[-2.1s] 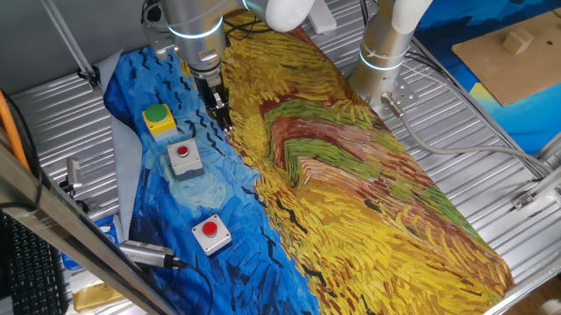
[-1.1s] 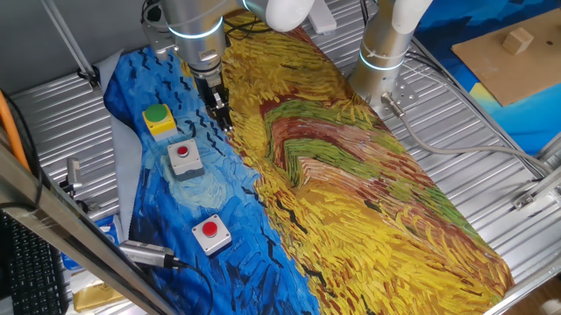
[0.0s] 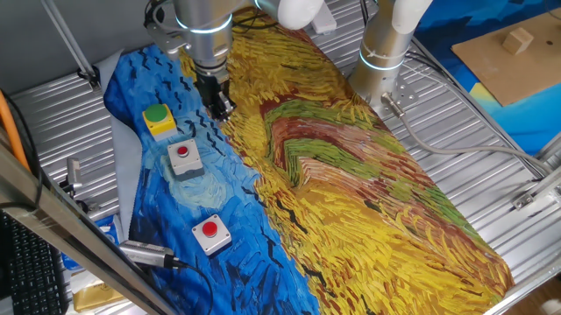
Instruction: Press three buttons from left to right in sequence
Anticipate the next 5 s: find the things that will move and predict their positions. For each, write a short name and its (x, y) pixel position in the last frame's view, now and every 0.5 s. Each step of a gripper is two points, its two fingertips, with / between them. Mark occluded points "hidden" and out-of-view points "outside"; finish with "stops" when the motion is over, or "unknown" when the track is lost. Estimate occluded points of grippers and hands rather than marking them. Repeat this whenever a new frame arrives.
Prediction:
gripper: (221, 124)/(213, 115) (217, 120)/(216, 120) (216, 119)/(216, 119) (205, 101)/(205, 101) (177, 85)/(177, 85) (166, 93)/(166, 93) (160, 96)/(160, 96) stops

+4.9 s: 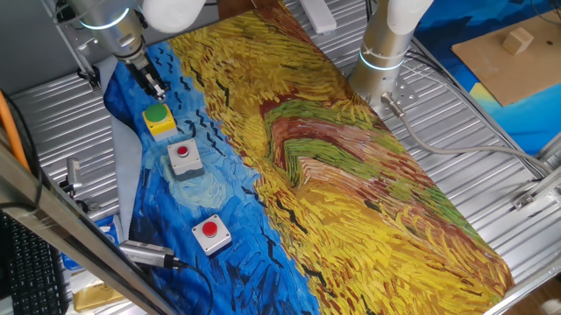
gripper: (161, 99)/(161, 99) (161, 99)/(161, 99) (159, 100)/(159, 100) (160, 100)/(160, 100) (161, 100)/(161, 100) (153, 97)/(153, 97) (152, 101)/(152, 101) (152, 105)/(152, 105) (152, 109)/(152, 109) (152, 113)/(152, 113) (148, 105)/(148, 105)

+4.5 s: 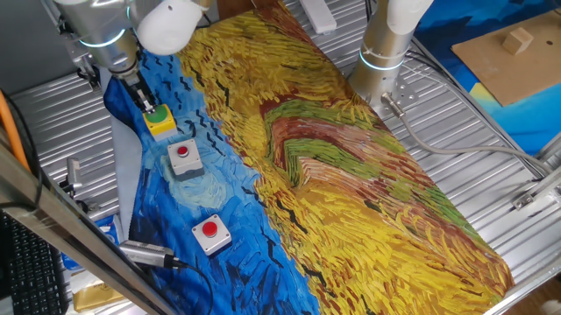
gripper: (152, 113)/(152, 113) (148, 105)/(148, 105) (149, 107)/(149, 107) (149, 117)/(149, 117) (149, 120)/(149, 120) (147, 126)/(147, 126) (145, 131)/(145, 131) (147, 138)/(147, 138) (142, 130)/(142, 130) (125, 126)/(125, 126) (128, 124)/(128, 124)

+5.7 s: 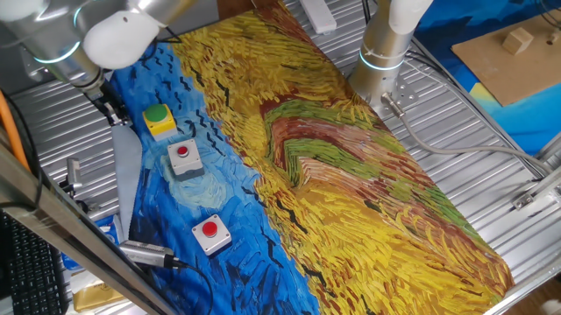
gripper: (127, 124)/(127, 124) (139, 124)/(139, 124) (144, 123)/(144, 123) stops

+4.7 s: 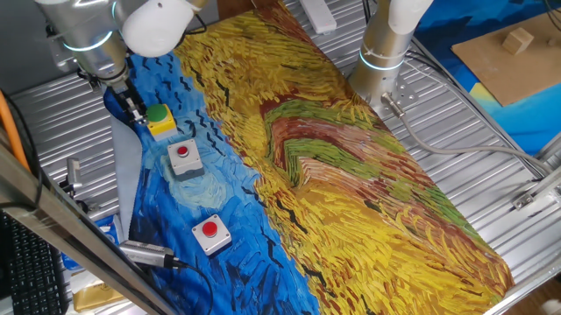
gripper: (144, 123)/(144, 123) (145, 123)/(145, 123) (146, 129)/(146, 129) (155, 128)/(155, 128) (166, 129)/(166, 129) (171, 139)/(171, 139) (173, 138)/(173, 138) (177, 142)/(177, 142) (178, 144)/(178, 144) (179, 147)/(179, 147) (181, 150)/(181, 150)

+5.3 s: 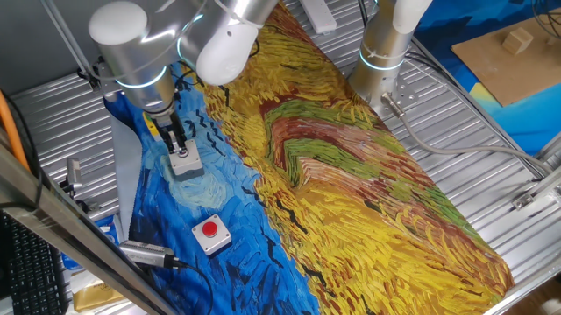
gripper: (181, 151)/(181, 151) (180, 151)/(180, 151) (176, 144)/(176, 144) (178, 146)/(178, 146) (176, 156)/(176, 156) (177, 173)/(177, 173) (181, 177)/(181, 177) (178, 173)/(178, 173) stops

